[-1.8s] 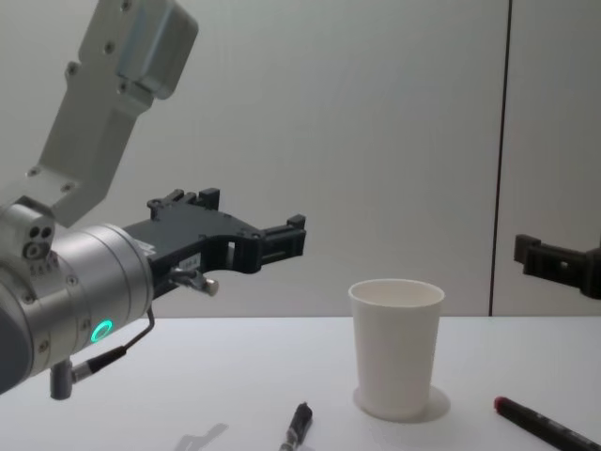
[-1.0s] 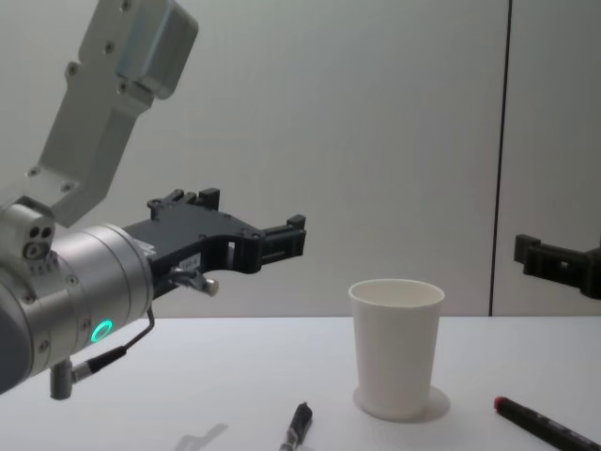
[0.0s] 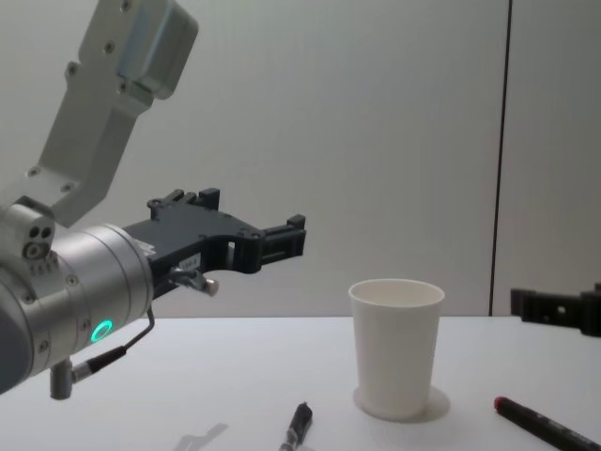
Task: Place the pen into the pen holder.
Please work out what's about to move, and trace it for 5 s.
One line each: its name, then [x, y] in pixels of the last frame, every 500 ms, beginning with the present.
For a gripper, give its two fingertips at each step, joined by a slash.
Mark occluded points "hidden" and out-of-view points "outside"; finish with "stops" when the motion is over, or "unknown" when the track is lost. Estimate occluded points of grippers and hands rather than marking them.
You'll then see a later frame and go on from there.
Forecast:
black marker with red ends: [557, 433] [557, 433] [557, 433] [557, 433] [557, 433] [557, 433] [557, 433] [557, 433] [555, 434] [552, 422] [550, 400]
right gripper: [517, 302]/[599, 294] [538, 327]/[599, 316] [553, 349]/[599, 335] [543, 358]/[599, 343] [525, 373]/[591, 357] [507, 387]/[582, 370] [504, 407]/[576, 388] [507, 419]/[566, 401] [520, 423]/[549, 411] [523, 409]/[537, 400] [518, 385]/[532, 376]

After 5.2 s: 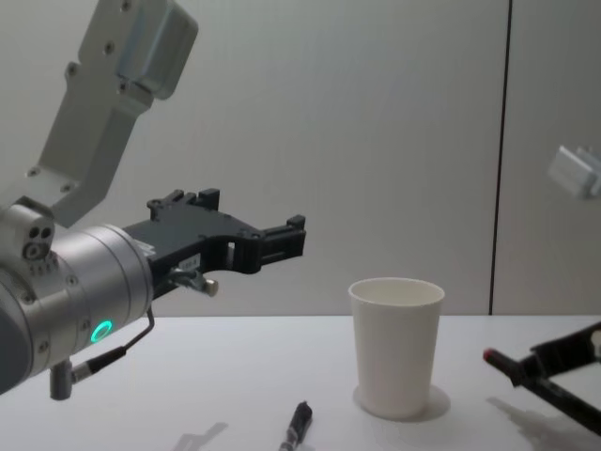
black marker with red ends: [548, 391] [533, 340] [518, 288] [482, 231] [445, 174] [421, 160] [403, 176] [392, 196] [380, 283] [375, 325] [375, 325]
right gripper: [516, 375]/[530, 366] [497, 316]/[512, 309] [479, 257]/[495, 251] [448, 200]/[464, 192] [417, 143]/[433, 132] [397, 131]/[414, 120] [382, 146]/[399, 137] [372, 167]/[388, 157] [359, 179]/[387, 165] [349, 185]/[393, 163] [354, 179]/[402, 155]

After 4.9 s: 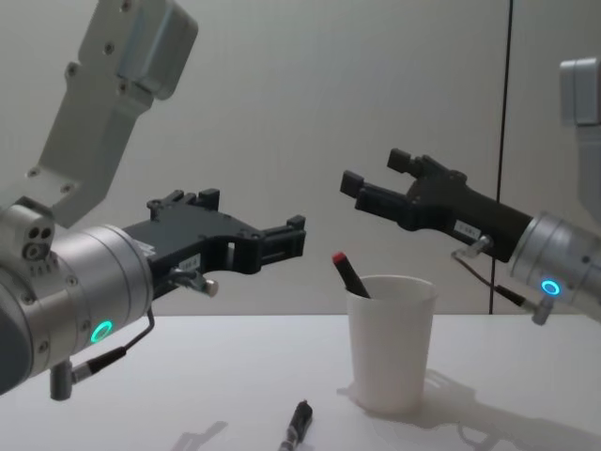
left gripper: [211, 196]/[299, 224] [211, 196]/[299, 224] [211, 196]/[299, 224] [211, 196]/[299, 224] [211, 196]/[299, 224] [211, 196]/[299, 224] [212, 203]/[298, 230] [214, 247]/[298, 272] [216, 290]/[298, 313] [220, 325]/[302, 353] [225, 359]/[308, 392]
right gripper: [349, 182]/[396, 159] [373, 164]/[425, 142] [408, 155]/[472, 135] [451, 170]/[529, 154] [502, 204]/[593, 195] [532, 223]/[599, 216] [542, 228]/[599, 223] [544, 229]/[599, 224] stops

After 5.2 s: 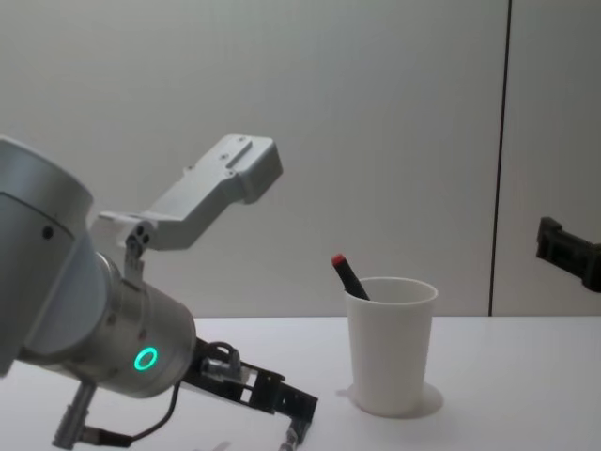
black and clear ballpoint pen: [289, 443] [289, 443] [289, 443] [289, 444] [289, 445] [289, 445] [277, 437] [261, 426] [231, 347] [207, 271] [211, 207]
left gripper: [227, 372]/[310, 408] [234, 389]/[316, 428] [242, 406]/[321, 445] [253, 420]/[315, 449] [264, 432]/[305, 449] [275, 445]/[296, 449] [266, 439]/[282, 444] [252, 428]/[268, 436] [227, 351]/[243, 358] [203, 280]/[218, 287] [200, 218]/[216, 225]

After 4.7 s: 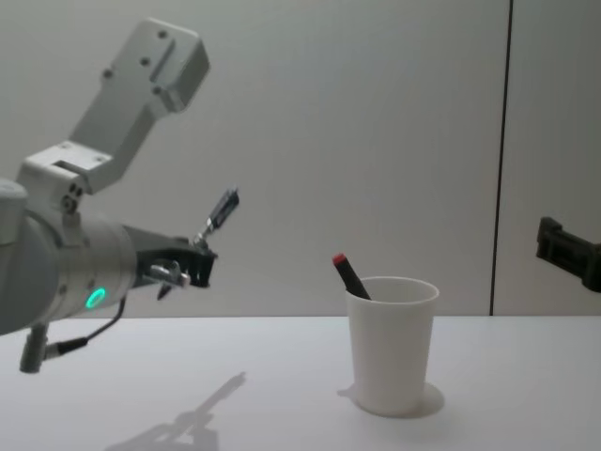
black and clear ballpoint pen: [199, 242] [219, 183] [239, 124] [275, 125] [312, 126] [343, 128] [347, 133] stops
left gripper: [193, 254]/[208, 260] [205, 195]/[221, 201] [216, 136]/[234, 142] [247, 142]/[264, 151] [278, 148]/[294, 161] [303, 154]/[319, 169] [307, 157]/[323, 173] stops
right gripper: [547, 230]/[599, 225] [547, 230]/[599, 225] [547, 230]/[599, 225] [547, 230]/[599, 225] [547, 230]/[599, 225] [544, 230]/[599, 224] [532, 227]/[599, 221] [508, 224]/[591, 217] [490, 216]/[578, 212] [465, 205]/[550, 205] [430, 194]/[508, 197]

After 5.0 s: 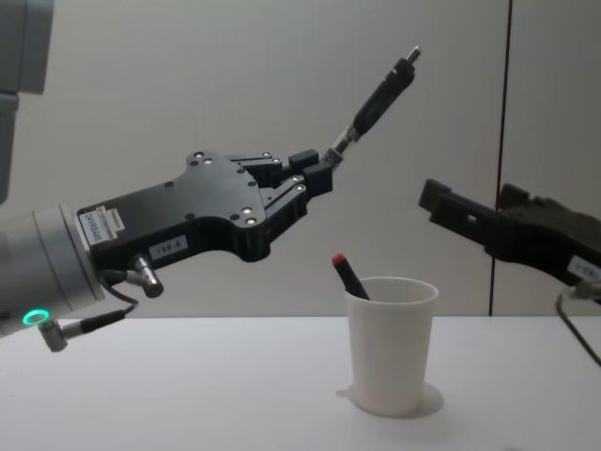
right gripper: [430, 194]/[508, 197] [393, 170]/[471, 178] [356, 147]/[434, 159] [355, 124]/[431, 142] [364, 101]/[436, 125] [361, 87]/[432, 114] [339, 86]/[412, 112] [318, 85]/[393, 110] [358, 83]/[383, 92] [365, 76]/[384, 84] [371, 70]/[385, 78]

